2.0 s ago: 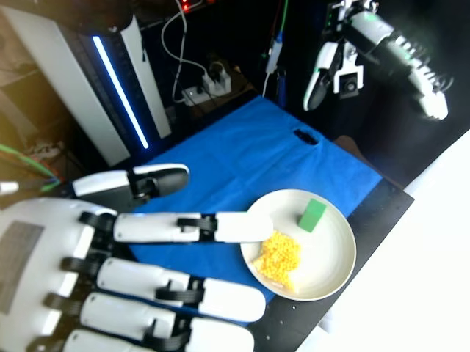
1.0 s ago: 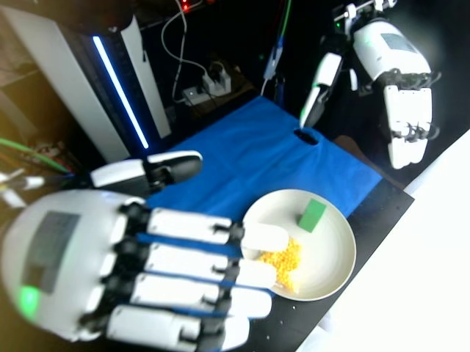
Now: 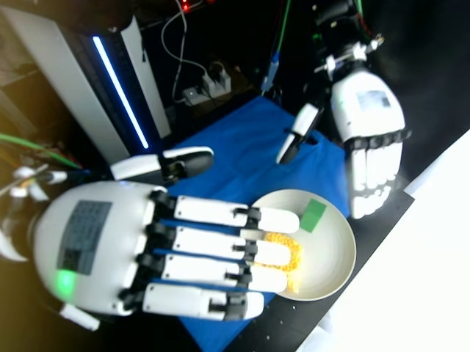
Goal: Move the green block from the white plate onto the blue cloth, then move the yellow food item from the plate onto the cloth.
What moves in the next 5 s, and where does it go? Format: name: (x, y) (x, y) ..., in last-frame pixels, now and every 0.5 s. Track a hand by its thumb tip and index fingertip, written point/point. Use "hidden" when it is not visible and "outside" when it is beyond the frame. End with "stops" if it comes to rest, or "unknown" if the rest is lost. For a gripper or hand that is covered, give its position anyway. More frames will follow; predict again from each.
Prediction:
green block: (312, 215) (312, 215) (312, 215) (312, 215) (312, 215) (310, 212) (306, 207) (305, 206) (304, 205) (305, 200) (310, 188)
left robot hand: (211, 157)/(297, 222) (217, 155)/(301, 213) (220, 155)/(303, 213) (222, 153)/(303, 207) (225, 151)/(306, 202) (226, 149)/(309, 195) (227, 147)/(311, 191) (229, 145)/(313, 187) (231, 143)/(315, 183) (232, 142)/(317, 180) (233, 141)/(319, 179)
right robot hand: (280, 162)/(357, 216) (278, 182)/(344, 235) (279, 188)/(337, 238) (283, 193)/(332, 236) (293, 197)/(327, 232) (305, 197)/(329, 226) (308, 199)/(332, 224) (304, 198)/(324, 224) (301, 198)/(317, 224) (298, 192)/(312, 217) (297, 181)/(313, 199)

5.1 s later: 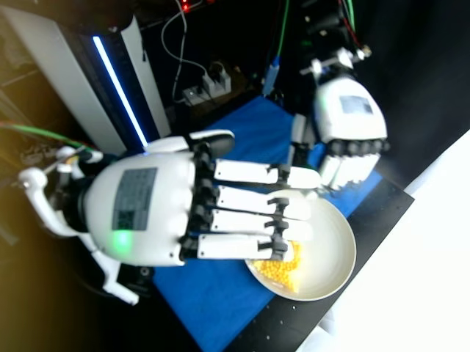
green block: (311, 186) (285, 172) (259, 159) (245, 161) (240, 168) (237, 169) hidden (227, 180) stops
left robot hand: (233, 141)/(319, 179) (234, 143)/(317, 184) (235, 145)/(315, 190) (235, 145)/(315, 192) (235, 142)/(315, 191) (235, 142)/(317, 191) (241, 157)/(325, 200) (257, 189)/(338, 217) (268, 200)/(344, 221) (278, 212)/(350, 226) (279, 223)/(346, 234)
right robot hand: (297, 178)/(313, 196) (275, 162)/(283, 179) (253, 146)/(252, 162) (241, 147)/(240, 164) (240, 152)/(244, 175) (242, 146)/(252, 180) (239, 126)/(270, 171) (245, 106)/(305, 142) (266, 97)/(345, 110) (287, 88)/(386, 77) (294, 84)/(403, 65)

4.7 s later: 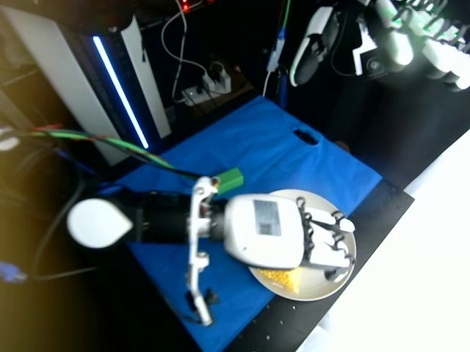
yellow food item: (278, 260) (278, 260) (278, 260) hidden hidden (271, 260) (255, 232) (223, 205) (213, 204) (210, 209) (206, 214)
white plate: (298, 245) (297, 245) (297, 244) (298, 249) (297, 252) (294, 254) stops
left robot hand: (283, 216)/(352, 227) (276, 227)/(342, 239) (269, 238)/(332, 250) (266, 248)/(316, 263) (264, 254)/(303, 272) (258, 244)/(295, 261) (239, 216)/(278, 227) (208, 189)/(245, 194) (199, 178)/(244, 174) (196, 172)/(252, 158) (193, 166)/(261, 142)
right robot hand: (295, 84)/(402, 65) (293, 84)/(404, 66) (291, 84)/(406, 67) (291, 83)/(406, 67) (291, 83)/(403, 69) (292, 87)/(394, 80) (293, 92)/(388, 94) (293, 95)/(391, 101) (293, 98)/(388, 104) (293, 100)/(383, 107) (293, 102)/(379, 110)

